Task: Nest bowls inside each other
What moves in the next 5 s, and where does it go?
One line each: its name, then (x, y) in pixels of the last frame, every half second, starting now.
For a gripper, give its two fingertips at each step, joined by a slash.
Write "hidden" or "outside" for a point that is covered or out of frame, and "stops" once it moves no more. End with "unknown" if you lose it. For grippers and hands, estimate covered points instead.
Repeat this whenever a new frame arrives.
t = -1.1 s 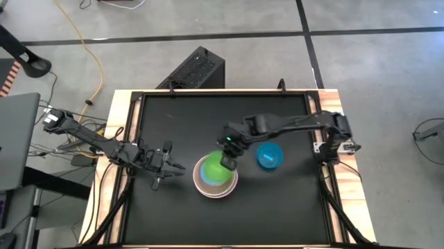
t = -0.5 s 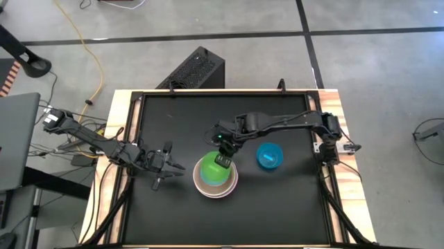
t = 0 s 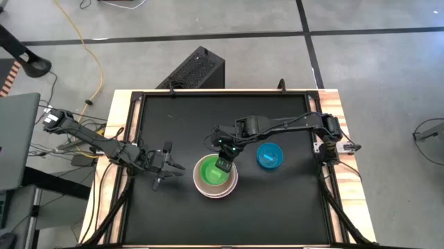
blue translucent bowl: (269, 156) (269, 156) (269, 156) (269, 156) (268, 155) (252, 147) (224, 156) (217, 163) (215, 167) stops
right gripper: (222, 169)/(226, 166) (248, 161)/(253, 159) (267, 157)/(272, 155) (272, 157)/(276, 155) (271, 155)/(273, 153) (261, 148)/(263, 146) (235, 158)/(237, 156) (228, 163)/(230, 161) (226, 166)/(228, 164) stops

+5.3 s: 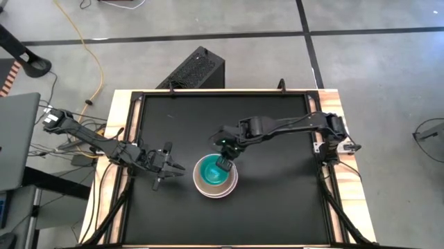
left gripper: (185, 170)/(184, 175) (181, 161)/(180, 166) (177, 152)/(176, 157) (175, 148)/(174, 152) stops
right gripper: (223, 168)/(227, 165) (238, 164)/(240, 162) (253, 160)/(254, 158) (268, 157)/(269, 155) (273, 154)/(273, 152) stops

